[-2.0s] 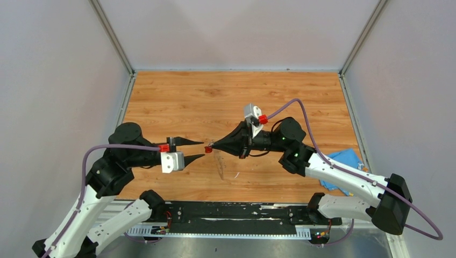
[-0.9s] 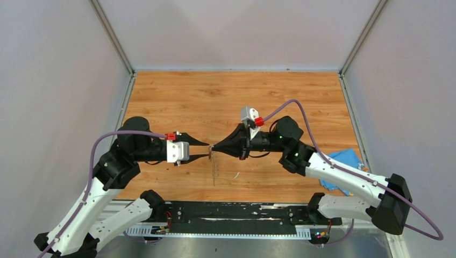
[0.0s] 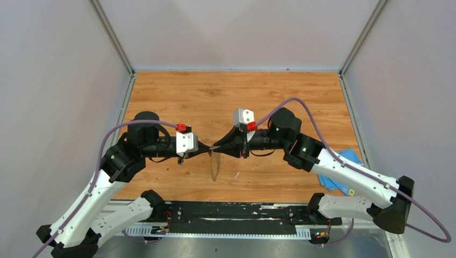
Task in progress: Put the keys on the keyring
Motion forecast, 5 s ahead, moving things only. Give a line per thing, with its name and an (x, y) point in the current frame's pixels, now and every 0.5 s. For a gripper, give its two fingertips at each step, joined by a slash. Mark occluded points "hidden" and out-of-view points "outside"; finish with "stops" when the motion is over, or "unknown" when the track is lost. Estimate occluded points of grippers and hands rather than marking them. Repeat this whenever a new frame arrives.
robot's left gripper: (211, 149)/(211, 149) (211, 148)/(211, 148) (210, 147)/(210, 147) (209, 149)/(209, 149) (208, 141)/(209, 149) (207, 140)/(207, 149) (204, 137)/(205, 146) (206, 141)/(206, 146) (206, 145)/(206, 145) (206, 150)/(206, 150) (208, 151)/(208, 152)
robot's right gripper: (213, 149)/(213, 146) (209, 147)/(209, 141) (211, 148)/(211, 146) (209, 149)/(209, 149) (214, 146)/(214, 146) (215, 137)/(215, 137) (212, 142)/(212, 142) (210, 145)/(210, 145) (209, 146)/(209, 146) (209, 144)/(209, 144) (210, 143)/(210, 143)

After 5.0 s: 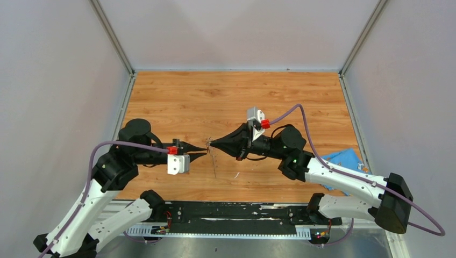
robot's left gripper: (207, 150)/(207, 152) (201, 141)/(202, 149) (205, 140)/(206, 147) (208, 144)/(208, 146) (209, 148)/(209, 148) (210, 150)/(210, 153) (204, 141)/(206, 153) (212, 151)/(212, 151) (211, 153)/(211, 153) (210, 148)/(210, 148) (211, 147)/(211, 147)
robot's right gripper: (210, 143)/(210, 143) (211, 143)/(211, 143) (211, 144)/(211, 144) (210, 145)/(210, 145) (210, 143)/(210, 143) (211, 142)/(211, 142) (211, 150)/(211, 150) (211, 151)/(211, 151) (212, 151)/(212, 132) (213, 152)/(213, 146) (212, 148)/(212, 145)

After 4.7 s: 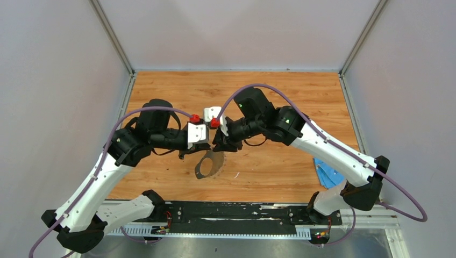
large flat metal keyring: (209, 164) (214, 164) (219, 164) (217, 164) (216, 168) (219, 164) (215, 165) (213, 168) (219, 165) (223, 165) (210, 157)
robot's left gripper: (210, 148)/(210, 148) (211, 147)/(211, 147) (210, 145)/(211, 149) (206, 144)/(206, 155) (207, 138)/(207, 150) (208, 145)/(207, 150) (208, 149)/(208, 149) (208, 153)/(208, 153) (207, 153)/(206, 155) (203, 133)/(207, 155) (163, 111)/(183, 120)
robot's right gripper: (213, 150)/(212, 145) (211, 147)/(211, 144) (212, 147)/(212, 147) (216, 148)/(216, 148) (214, 147)/(214, 147) (212, 147)/(212, 147) (212, 147)/(212, 147) (212, 147)/(212, 147) (213, 145)/(213, 145) (217, 145)/(217, 145) (208, 140)/(208, 140)

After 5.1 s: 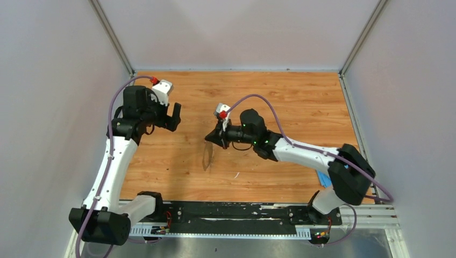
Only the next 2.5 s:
large flat metal keyring: (207, 155) (207, 146) (219, 156) stops
key with red tag: (208, 143) (219, 140) (232, 160) stops
robot's left gripper: (160, 111)/(180, 120) (159, 117)/(178, 124) (161, 120)/(180, 126) (161, 126)/(179, 131) (162, 126)/(180, 130) (159, 118)/(179, 121)
robot's right gripper: (205, 138)/(205, 138) (223, 138)/(223, 138) (238, 149)/(251, 138) (290, 123)/(311, 125) (308, 133)/(328, 137) (304, 130)/(324, 132)

